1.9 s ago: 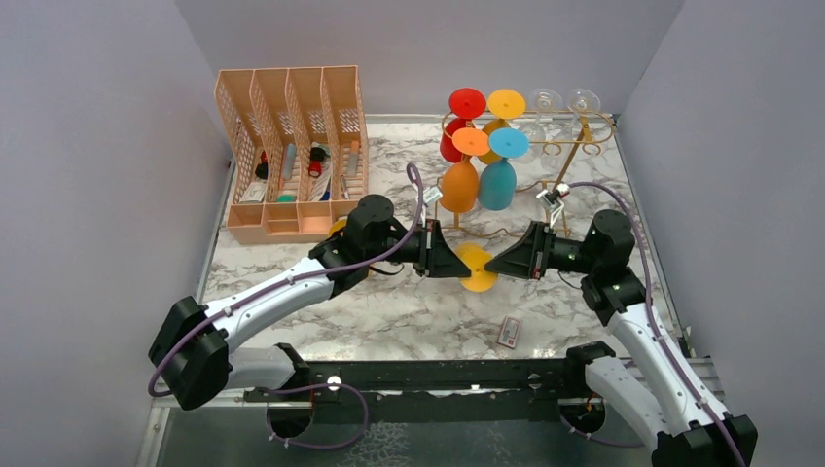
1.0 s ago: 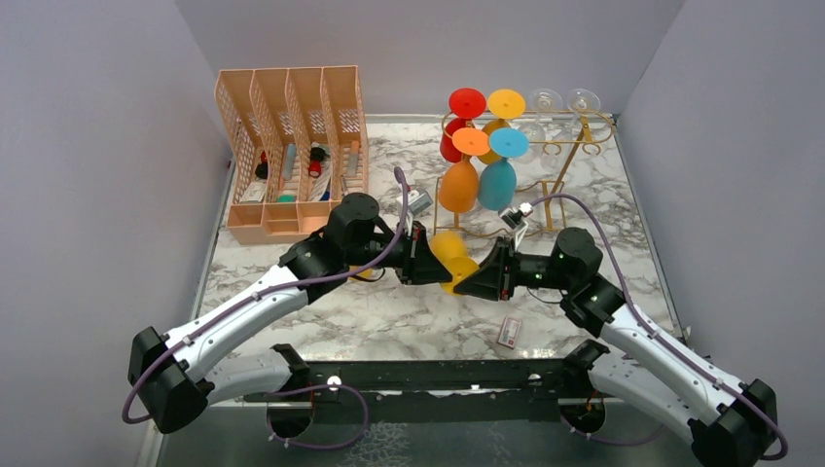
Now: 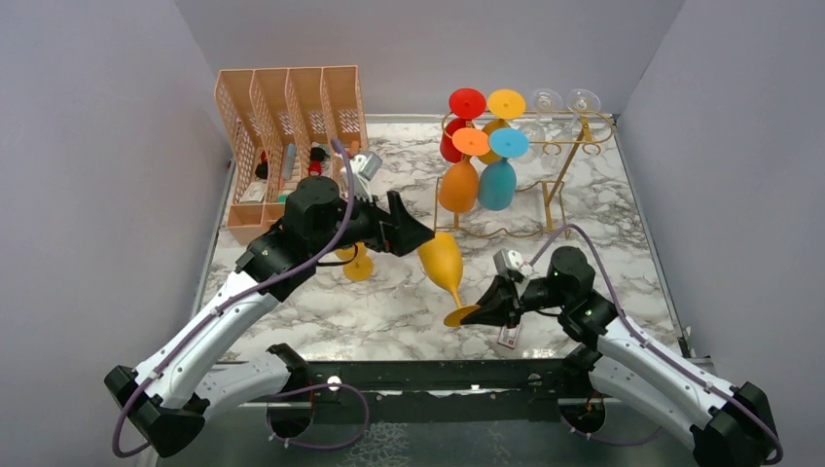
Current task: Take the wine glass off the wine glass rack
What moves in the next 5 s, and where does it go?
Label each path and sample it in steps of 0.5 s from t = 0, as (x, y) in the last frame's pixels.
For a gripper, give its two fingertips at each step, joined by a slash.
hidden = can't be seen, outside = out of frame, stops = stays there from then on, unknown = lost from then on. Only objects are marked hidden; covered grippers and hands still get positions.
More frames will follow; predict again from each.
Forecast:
yellow wine glass: (445, 273) (445, 281) (444, 287) (442, 291) (439, 288) (429, 276) (416, 268) (405, 258) (397, 246) (395, 240) (394, 239)
robot's left gripper: (406, 224)/(434, 232) (410, 225)/(428, 227) (430, 249)/(437, 253) (440, 266)/(442, 267) (437, 270)/(437, 270) (430, 265)/(430, 265) (420, 241)/(420, 241) (415, 243)/(415, 243) (418, 233)/(418, 233) (412, 232)/(412, 232) (409, 231)/(410, 231)
robot's right gripper: (461, 320)/(461, 319) (467, 330)/(467, 330) (468, 335)/(468, 334) (468, 335)/(468, 334) (467, 330)/(464, 321) (469, 332)/(464, 305) (477, 297)/(484, 269) (487, 280)/(501, 252) stops

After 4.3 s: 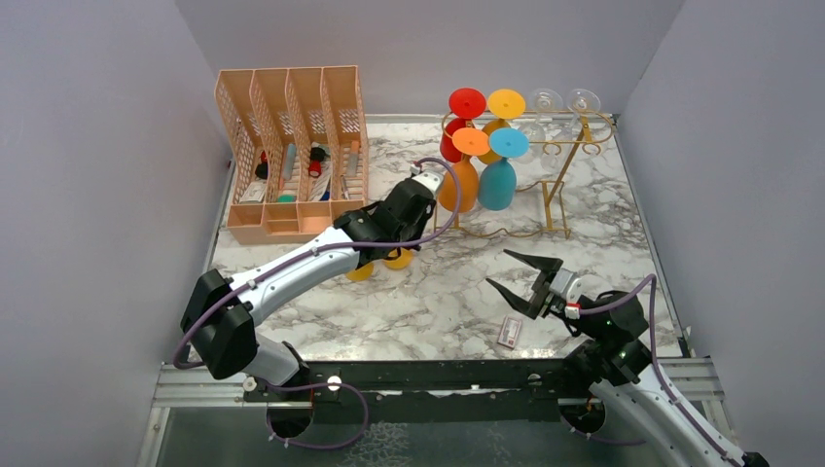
robot's left gripper: (415, 231)/(415, 231) (410, 231)/(410, 231) (406, 231)/(412, 234) (392, 212)/(417, 222) (367, 203)/(408, 217) (329, 184)/(370, 188) (325, 192)/(366, 194) (319, 198)/(361, 200) stops
robot's right gripper: (487, 276)/(503, 250) (485, 277)/(500, 251) (485, 277)/(500, 251) (499, 249)/(528, 227) (501, 229)/(528, 210) (533, 129)/(574, 124) (521, 118)/(564, 120) (540, 128)/(560, 137) (514, 135)/(529, 142) (516, 133)/(531, 139) (516, 140)/(529, 146)

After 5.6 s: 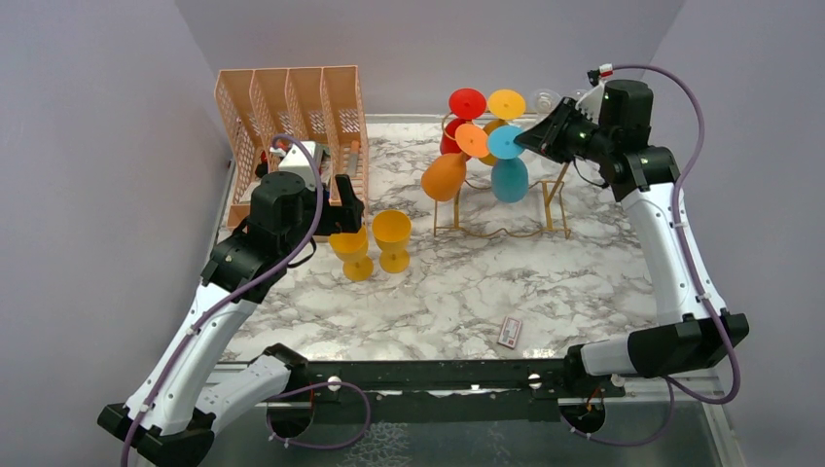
blue wine glass: (508, 166) (517, 164) (514, 166) (512, 169) (511, 177) (505, 218) (493, 279) (490, 288) (485, 296) stops
robot's left gripper: (320, 203)/(361, 203) (328, 206)/(369, 207) (329, 206)/(369, 208) (329, 207)/(369, 208) (331, 214)/(370, 214) (334, 228)/(371, 229) (354, 236)/(383, 247) (412, 264)/(435, 280) (442, 276)/(466, 292) (470, 283)/(479, 291) (480, 292)/(486, 299)
robot's right gripper: (517, 140)/(519, 142) (517, 139)/(518, 139) (517, 138)/(518, 138) (521, 140)/(522, 140) (522, 151)/(522, 152) (522, 212)/(522, 212) (508, 275)/(508, 274) (502, 287)/(502, 287) (503, 297)/(503, 297) stops

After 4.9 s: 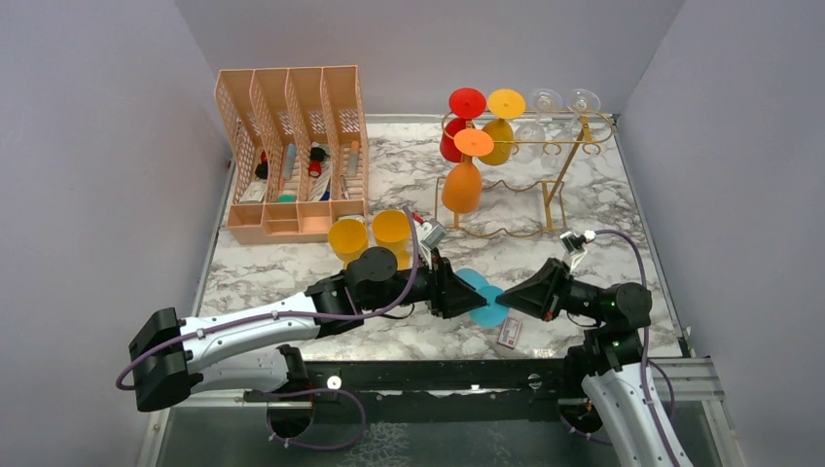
blue wine glass: (480, 297) (478, 292) (473, 280) (477, 277) (477, 282) (476, 289) (479, 293) (477, 295) (465, 293) (449, 281) (420, 276)
robot's left gripper: (479, 292)/(486, 299) (487, 294)/(487, 294) (483, 288)/(483, 288) (488, 284)/(488, 284) (473, 251)/(492, 272) (431, 224)/(449, 238) (447, 239)/(455, 250) (464, 266)/(463, 277) (462, 291)/(462, 291) (449, 277)/(449, 277) (417, 280)/(417, 280)
robot's right gripper: (498, 295)/(498, 295) (499, 297)/(498, 294) (498, 305)/(495, 298) (497, 300)/(496, 298) (495, 302)/(495, 301) (505, 328)/(504, 328) (509, 339)/(509, 338) (509, 341)/(509, 340) (506, 343)/(505, 339) (502, 325)/(498, 303) (499, 305)/(501, 288)

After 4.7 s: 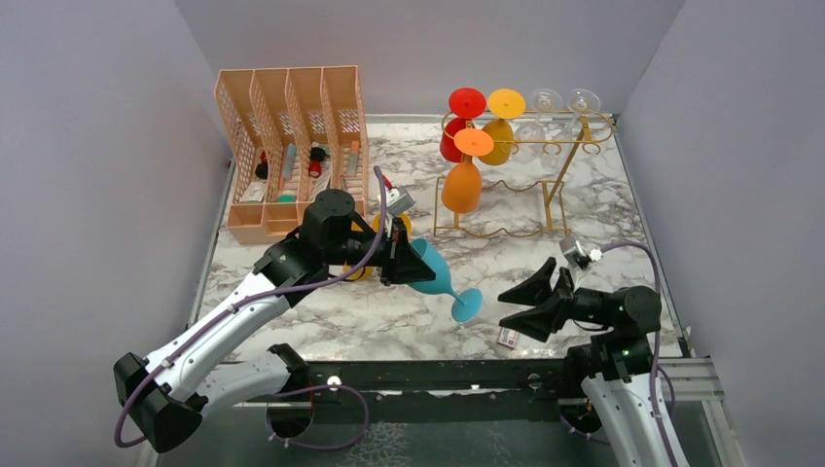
blue wine glass: (438, 275) (407, 276) (376, 278) (346, 280) stops
robot's left gripper: (436, 274)/(436, 274) (392, 280)/(392, 280) (358, 272)/(358, 272) (357, 271)/(357, 271) (355, 269)/(361, 269) (352, 257)/(364, 257) (341, 227)/(372, 230) (321, 188)/(358, 189) (297, 192)/(335, 188) (300, 196)/(339, 192) (302, 200)/(342, 196)
robot's right gripper: (501, 317)/(499, 295) (498, 297)/(503, 284) (501, 285)/(510, 277) (499, 282)/(508, 277) (499, 280)/(509, 276) (499, 280)/(511, 276) (509, 220)/(526, 205) (506, 139)/(525, 133) (475, 132)/(496, 134) (477, 136)/(499, 138) (477, 139)/(493, 141)

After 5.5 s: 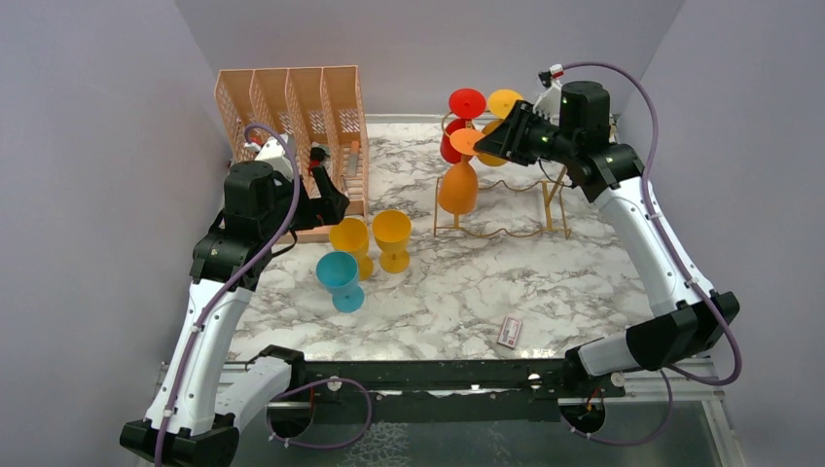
orange wine glass: (460, 175) (473, 169) (474, 161) (472, 163) (472, 158) (470, 162) (461, 172) (454, 192) (454, 209) (458, 215) (464, 217)
robot's left gripper: (309, 203)/(347, 199) (311, 205)/(348, 200) (313, 207)/(350, 201) (314, 208)/(350, 202) (315, 207)/(352, 200) (318, 207)/(353, 201) (327, 203)/(360, 199) (382, 196)/(402, 197) (445, 212)/(454, 215) (454, 220)/(454, 220) (472, 230)/(472, 230)
robot's right gripper: (476, 146)/(485, 149) (482, 141)/(485, 143) (482, 140)/(483, 140) (482, 142)/(483, 142) (486, 137)/(486, 138) (480, 147)/(480, 147) (473, 158)/(474, 158) (468, 188)/(468, 188) (471, 207)/(471, 207) (476, 230)/(476, 225) (477, 244)/(477, 240)

